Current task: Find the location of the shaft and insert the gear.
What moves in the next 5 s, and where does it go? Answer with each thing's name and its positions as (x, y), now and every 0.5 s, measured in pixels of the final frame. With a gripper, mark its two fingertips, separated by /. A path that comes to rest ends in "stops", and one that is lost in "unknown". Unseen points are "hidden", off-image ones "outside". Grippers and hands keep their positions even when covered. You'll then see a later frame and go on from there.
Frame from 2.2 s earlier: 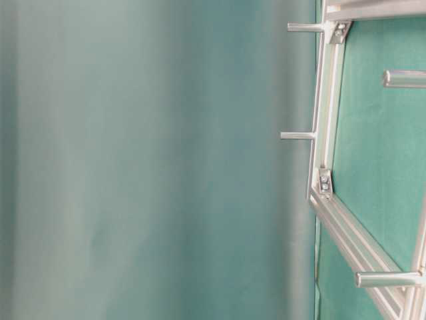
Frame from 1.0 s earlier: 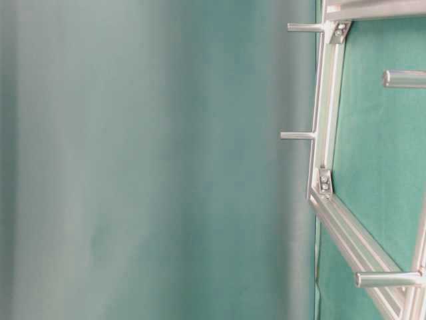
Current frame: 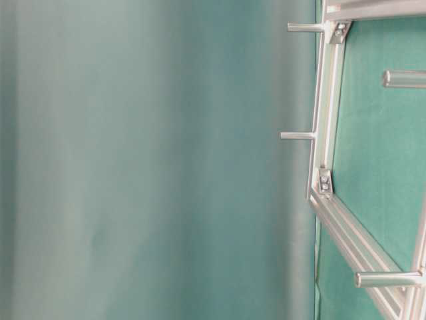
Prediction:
blue plastic gear: hidden hidden (357, 8) (370, 30) (377, 46) (383, 50) (389, 64) (389, 91) (374, 102) (363, 85) (374, 73)
black robot gripper: outside outside outside (364, 10)/(335, 28) (377, 25)/(344, 49) (388, 28)/(351, 52) (395, 44)/(356, 67) (394, 81)/(354, 99) (376, 101)/(341, 114) (363, 83)/(331, 94) (375, 66)/(339, 81)

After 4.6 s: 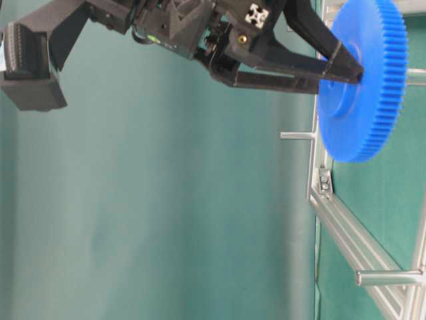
blue plastic gear: (362, 78) (377, 72) (386, 73) (391, 79) (382, 90) (378, 81) (380, 77) (383, 74) (392, 73) (405, 75) (419, 77)
black robot gripper: (361, 75)/(330, 86) (379, 63)/(342, 79) (392, 61)/(348, 82) (399, 67)/(351, 89) (385, 84)/(344, 101) (380, 73)/(341, 89) (384, 68)/(344, 85) (387, 63)/(347, 81) (396, 62)/(358, 80) (408, 63)/(374, 81) (421, 65)/(391, 82)

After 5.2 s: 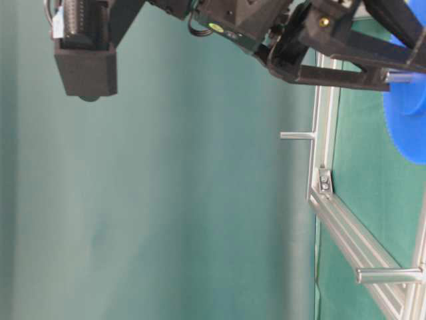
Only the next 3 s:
black robot gripper: (425, 65)/(398, 82) (425, 65)/(396, 82) (425, 65)/(393, 82) (402, 63)/(369, 81) (341, 59)/(311, 78) (332, 31)/(302, 57) outside

